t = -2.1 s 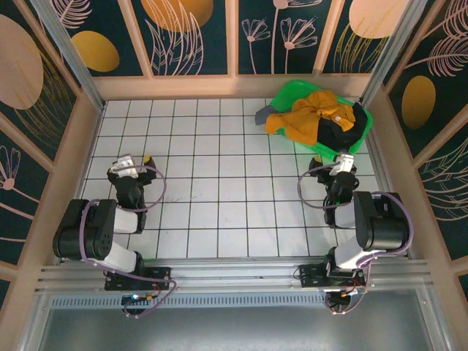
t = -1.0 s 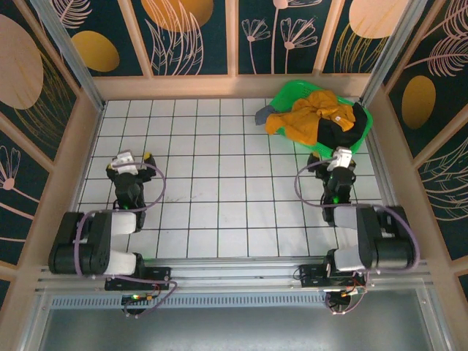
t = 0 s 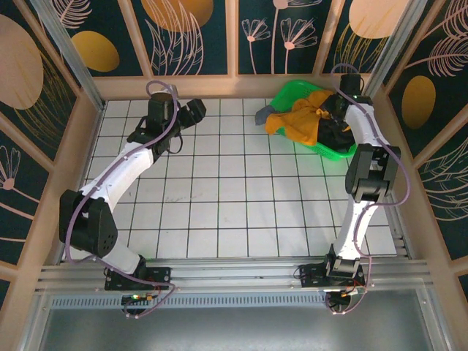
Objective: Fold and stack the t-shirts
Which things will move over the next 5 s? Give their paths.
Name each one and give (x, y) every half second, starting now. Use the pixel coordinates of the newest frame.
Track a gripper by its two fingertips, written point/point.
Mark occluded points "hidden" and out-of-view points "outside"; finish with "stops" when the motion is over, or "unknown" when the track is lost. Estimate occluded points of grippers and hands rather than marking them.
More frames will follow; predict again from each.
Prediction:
orange t-shirt: (310, 117) (310, 116) (310, 110) (269, 98) (223, 159) (223, 159) (223, 159) (223, 159) (223, 159) (212, 154) (215, 147)
robot's left gripper: (183, 113)/(200, 105) (184, 113)/(197, 107) (182, 113)/(191, 109) (158, 105)/(168, 99) (128, 128)/(143, 117) (174, 171)/(185, 166) (180, 183)/(190, 173) (187, 180)/(193, 170) (191, 177)/(193, 173) (184, 157)/(184, 156) (146, 114)/(146, 114)
robot's right gripper: (327, 108)/(340, 120) (331, 109)/(332, 109) (337, 54)/(337, 54) (249, 47)/(250, 47) (165, 145)/(178, 142) (256, 152)/(269, 155) (280, 175)/(294, 181) (280, 178)/(293, 185) (280, 178)/(287, 182) (283, 156)/(283, 157) (289, 101)/(290, 102)

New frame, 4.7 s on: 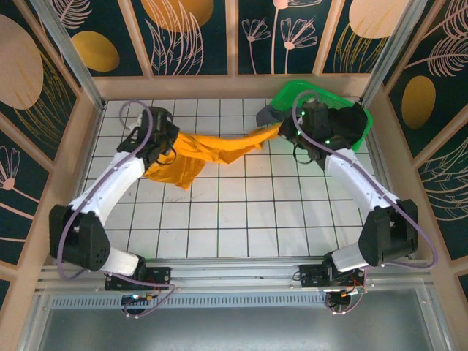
orange t-shirt: (205, 151) (222, 144) (215, 155) (207, 168) (200, 177) (200, 175) (199, 173) (198, 172) (194, 175) stops
green plastic basket: (321, 120) (321, 120) (321, 120) (321, 120) (321, 120) (321, 120) (321, 120) (321, 120) (324, 120) (336, 118) (343, 117)
black t-shirt: (333, 126) (333, 126) (333, 126) (333, 126) (333, 126) (333, 126) (333, 126) (333, 126) (335, 126) (346, 127) (353, 127)
gray t-shirt: (278, 115) hidden hidden hidden (278, 115) hidden hidden hidden (281, 114) (294, 111) (302, 109)
robot's left gripper: (171, 132)/(172, 132) (129, 109)/(129, 108) (101, 105)/(101, 104) (144, 125)/(145, 125) (142, 125)/(142, 124) (137, 130)/(137, 130) (100, 127)/(100, 127) (94, 103)/(95, 103) (133, 121)/(141, 111) (138, 149)/(146, 140) (141, 168)/(148, 162)
robot's right gripper: (283, 127)/(284, 127) (298, 95)/(298, 95) (295, 109)/(295, 110) (262, 158)/(276, 162) (232, 229)/(247, 221) (237, 212)/(238, 212) (262, 138)/(263, 138) (262, 94)/(263, 94) (239, 108)/(252, 113) (259, 110)/(268, 116) (247, 120)/(261, 125)

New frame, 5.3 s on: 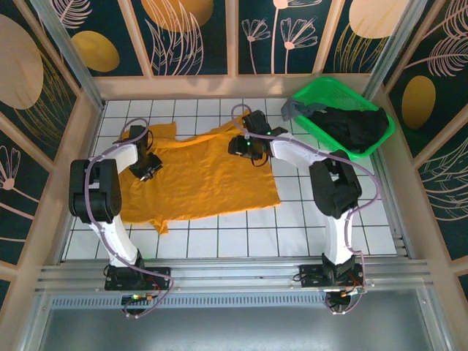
orange t-shirt: (192, 173) (201, 167) (210, 161) (212, 159) (212, 159) (212, 159) (212, 159) (206, 144) (192, 101) (188, 94) (185, 87)
robot's left gripper: (150, 176)/(157, 171) (169, 156)/(178, 149) (130, 181)/(138, 174) (128, 203)/(136, 195) (135, 200)/(135, 199) (136, 193)/(136, 192) (136, 188)/(137, 188) (125, 144)/(125, 144) (78, 84)/(78, 84) (70, 69)/(70, 68) (79, 31)/(79, 31)
robot's right gripper: (232, 149)/(244, 152) (268, 147)/(277, 152) (263, 141)/(276, 146) (280, 175)/(292, 181) (292, 182)/(304, 190) (294, 188)/(302, 194) (294, 190)/(301, 195) (293, 127)/(293, 127) (312, 79)/(313, 79) (320, 59)/(320, 59) (309, 32)/(309, 33)

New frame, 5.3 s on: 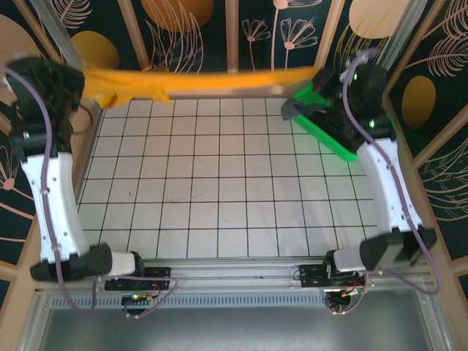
orange t-shirt: (183, 83) (198, 124) (208, 149) (205, 155) (203, 160) (203, 161) (203, 162) (203, 162) (203, 162) (203, 162) (203, 165)
robot's left gripper: (72, 71)/(73, 71) (124, 188)/(134, 173) (138, 176)/(143, 169) (140, 178)/(143, 173) (129, 198)/(132, 193) (122, 198)/(131, 187) (151, 237)/(163, 229) (163, 236)/(163, 235) (159, 234)/(159, 234) (158, 234)/(159, 234) (156, 238)/(156, 237)
robot's right gripper: (317, 72)/(317, 72) (294, 170)/(305, 178) (283, 161)/(290, 164) (282, 169)/(288, 173) (278, 177)/(286, 181) (278, 171)/(289, 175) (273, 172)/(285, 176) (279, 181)/(291, 186) (298, 187)/(306, 193) (298, 191)/(301, 193) (301, 199)/(302, 200)

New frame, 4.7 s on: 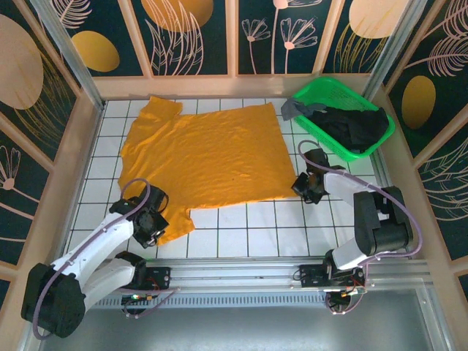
orange t-shirt: (203, 162) (203, 167) (207, 158) (208, 151) (206, 150) (205, 149) (205, 149) (206, 153) (210, 169) (213, 174) (213, 174)
robot's left gripper: (158, 235)/(158, 234) (156, 237)/(156, 236) (159, 181)/(160, 181) (147, 161)/(148, 161) (143, 160)/(143, 159) (142, 160)/(144, 158) (136, 171)/(143, 164) (142, 183)/(144, 180) (137, 203)/(141, 199) (139, 196)/(147, 186) (168, 206)/(174, 196)
robot's right gripper: (300, 193)/(300, 193) (300, 200)/(300, 200) (298, 177)/(299, 177) (295, 158)/(295, 159) (292, 152)/(292, 152) (286, 144)/(289, 147) (288, 148)/(293, 151) (280, 162)/(283, 164) (287, 187)/(294, 191) (264, 171)/(276, 175) (246, 172)/(258, 176)

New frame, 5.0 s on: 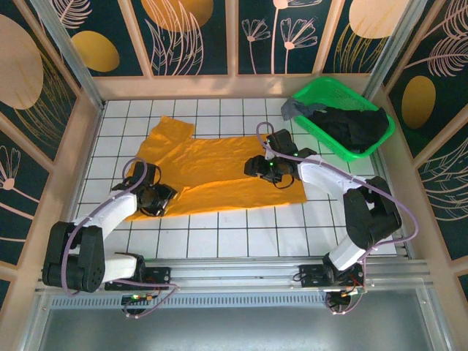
robot's left gripper: (168, 206)/(174, 196) (174, 201)/(178, 193) (177, 201)/(179, 197) (178, 177)/(178, 177) (182, 169)/(182, 169) (185, 165)/(185, 165) (181, 164)/(188, 162) (139, 177)/(147, 161) (155, 180)/(152, 164) (152, 174)/(152, 173) (151, 157)/(151, 156)

